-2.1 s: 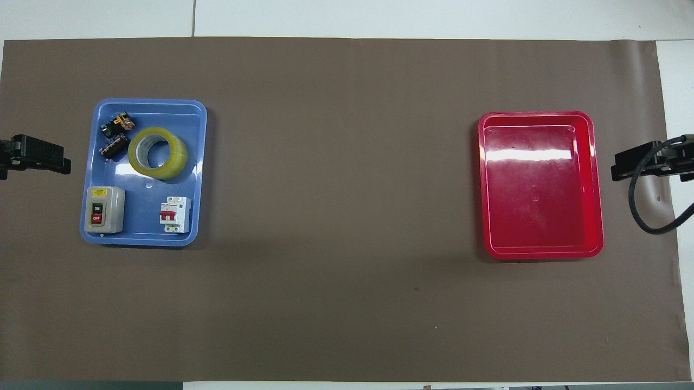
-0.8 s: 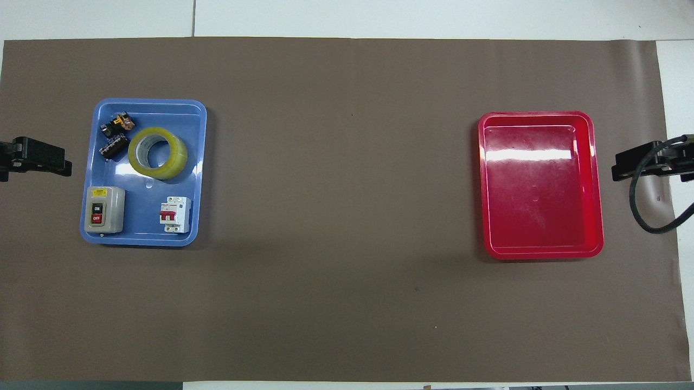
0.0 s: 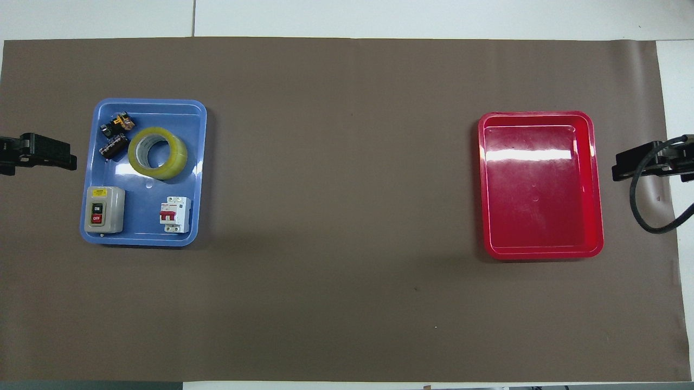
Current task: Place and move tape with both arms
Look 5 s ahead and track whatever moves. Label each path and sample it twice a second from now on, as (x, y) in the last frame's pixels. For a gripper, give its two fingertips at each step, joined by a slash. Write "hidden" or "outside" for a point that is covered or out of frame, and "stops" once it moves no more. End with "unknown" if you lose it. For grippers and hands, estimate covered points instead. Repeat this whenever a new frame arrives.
yellow tape roll: (157, 153) (157, 153) (157, 153) (157, 153) (155, 154) (167, 155) (248, 160) (319, 183) (350, 199) (343, 201) (340, 200)
robot's left gripper: (68, 163)/(9, 169) (100, 148)/(51, 154) (133, 145)/(92, 150) (148, 151)/(111, 156) (144, 158)/(135, 160) (139, 157)/(130, 158) (231, 163)/(221, 165) (305, 186)/(296, 189) (334, 202)/(325, 204) (327, 203)/(319, 205) (326, 201)/(313, 204)

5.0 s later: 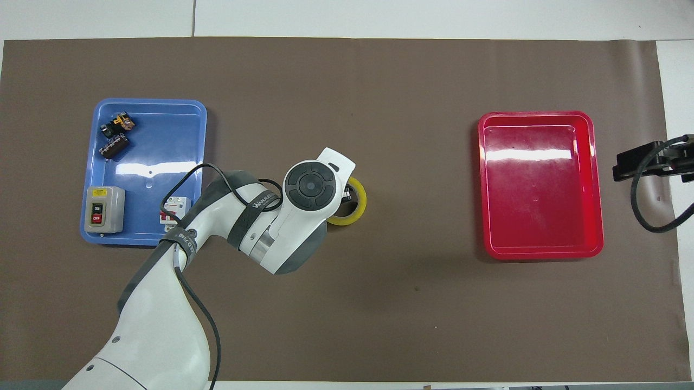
yellow tape roll: (340, 200) (334, 194) (334, 194) (334, 194) (334, 194) (334, 194) (335, 196) (337, 201) (393, 169) (494, 157) (532, 174)
robot's left gripper: (326, 201)/(313, 204) (300, 168)/(260, 181) (225, 153)/(180, 166) (133, 155)/(83, 165) (92, 152)/(37, 162) (76, 156)/(19, 167) (64, 160)/(7, 170) stops
robot's right gripper: (683, 174)/(619, 173) (676, 174)/(613, 174) (545, 159)/(489, 165) (401, 165)/(358, 169) (378, 182)/(341, 191) (377, 185)/(341, 198) (369, 192)/(342, 202) (359, 196)/(351, 199) (406, 166)/(396, 168) (522, 150)/(512, 153) (555, 167)/(547, 171)

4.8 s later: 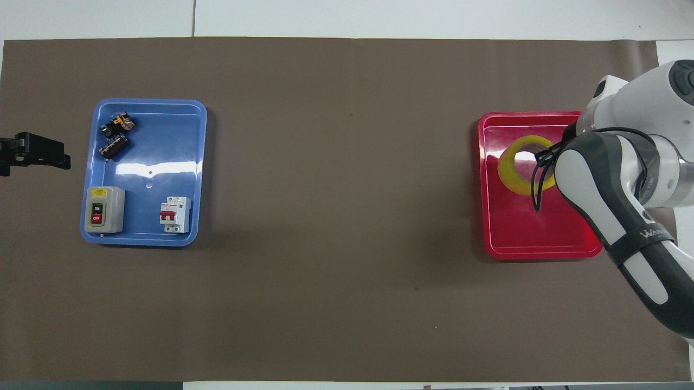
yellow tape roll: (529, 166) (536, 185) stops
robot's right gripper: (547, 157)/(538, 160) (555, 176)/(547, 180) (553, 179)/(545, 182) (564, 174)/(539, 185) (577, 160)/(536, 168) (629, 142)/(573, 143) outside/(632, 164) (685, 174)/(622, 167) (682, 175)/(620, 168) (682, 171)/(617, 166) (675, 170)/(611, 165)

